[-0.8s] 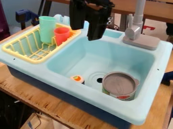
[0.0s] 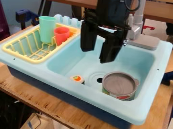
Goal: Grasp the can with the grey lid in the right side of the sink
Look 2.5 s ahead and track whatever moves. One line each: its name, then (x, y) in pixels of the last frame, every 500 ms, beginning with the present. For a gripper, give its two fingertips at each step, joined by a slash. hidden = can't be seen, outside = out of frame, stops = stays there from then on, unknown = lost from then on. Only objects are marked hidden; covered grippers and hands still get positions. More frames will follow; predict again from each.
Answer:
can with grey lid: (119, 87) (119, 87) (119, 87) (120, 86) (121, 86) (122, 85)
black robot gripper: (88, 50)/(107, 62) (95, 69)/(116, 81) (99, 82)/(120, 95) (99, 83)/(120, 96) (99, 84)/(120, 97) (99, 85)/(119, 98)

